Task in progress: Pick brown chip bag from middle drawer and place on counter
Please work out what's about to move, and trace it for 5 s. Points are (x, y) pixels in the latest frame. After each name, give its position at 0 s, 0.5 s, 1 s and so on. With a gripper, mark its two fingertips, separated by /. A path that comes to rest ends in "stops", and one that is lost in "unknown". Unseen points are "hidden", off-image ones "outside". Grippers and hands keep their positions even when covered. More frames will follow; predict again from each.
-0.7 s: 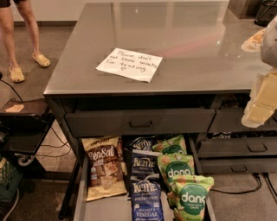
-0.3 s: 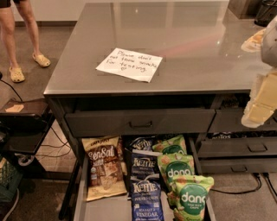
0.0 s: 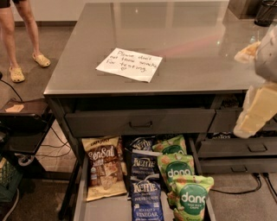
robot gripper: (239, 134)/(236, 58) (207, 153)/(210, 80) (175, 167)/(180, 98) (153, 174)/(158, 109) (152, 175)/(157, 111) (142, 177)/(149, 118) (127, 177)/(137, 123) (121, 180)/(131, 128) (114, 183)/(125, 132) (110, 191)/(124, 143) (106, 193)/(120, 148)

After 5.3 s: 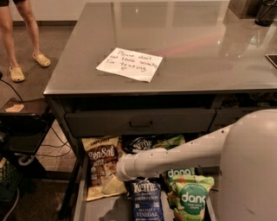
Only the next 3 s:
brown sea salt chip bag: (105, 168) (105, 168) (105, 168) (103, 171) (104, 173) (106, 174) (108, 175)
robot gripper: (104, 192)/(119, 149) (104, 190)/(120, 152) (104, 186)/(120, 155) (101, 180)/(115, 159) (103, 176)/(113, 161) (106, 173)/(113, 161) (109, 171)/(113, 162)

